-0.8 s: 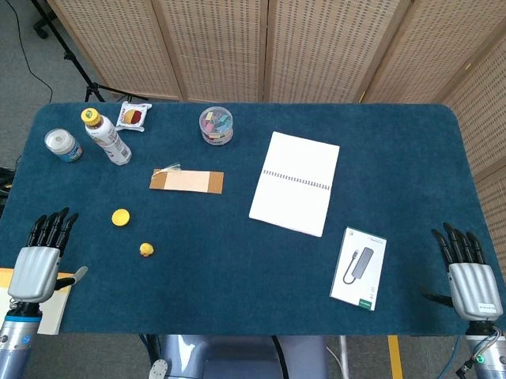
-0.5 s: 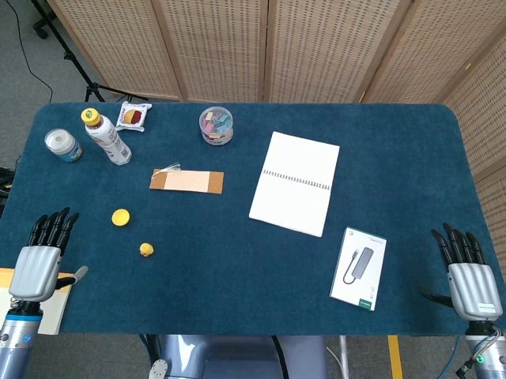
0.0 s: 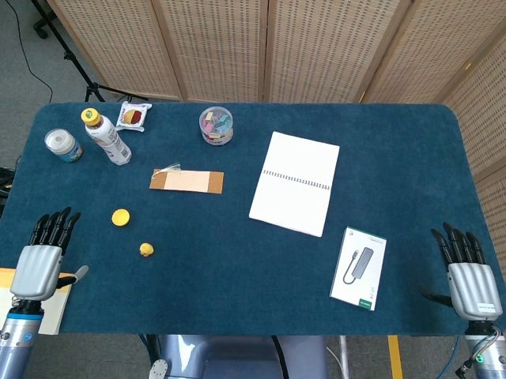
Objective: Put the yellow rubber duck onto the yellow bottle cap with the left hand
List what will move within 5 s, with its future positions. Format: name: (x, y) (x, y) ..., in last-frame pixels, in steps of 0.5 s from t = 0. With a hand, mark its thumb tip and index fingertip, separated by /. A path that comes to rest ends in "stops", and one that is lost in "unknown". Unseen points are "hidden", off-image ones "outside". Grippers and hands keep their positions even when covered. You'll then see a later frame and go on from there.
left robot hand: (87, 267)/(80, 212) (90, 267)/(85, 213) (102, 260)/(102, 214) (115, 257)/(120, 218) (128, 257)/(135, 224) (138, 257)/(146, 228) (141, 257)/(149, 233) (144, 257)/(149, 238) (145, 256)/(149, 242) (143, 255)/(146, 242) (140, 253)/(143, 240)

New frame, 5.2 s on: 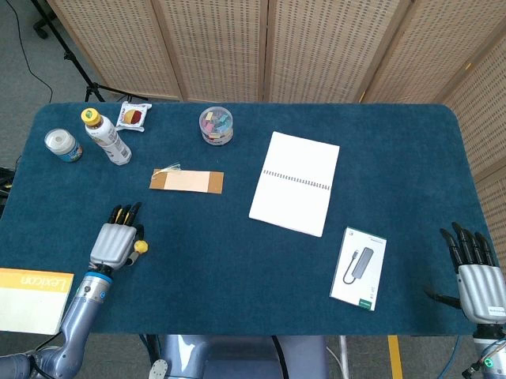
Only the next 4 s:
yellow rubber duck: (141, 246) (117, 224) (110, 217) (114, 213) (117, 214) stops
left robot hand: (138, 252)/(142, 239) (114, 230)/(117, 216) (107, 223)/(110, 210) (110, 220)/(113, 206) (113, 221)/(116, 207) (115, 224)/(117, 206) (115, 223)/(117, 201) (98, 220)/(96, 185) (92, 249)/(77, 195)

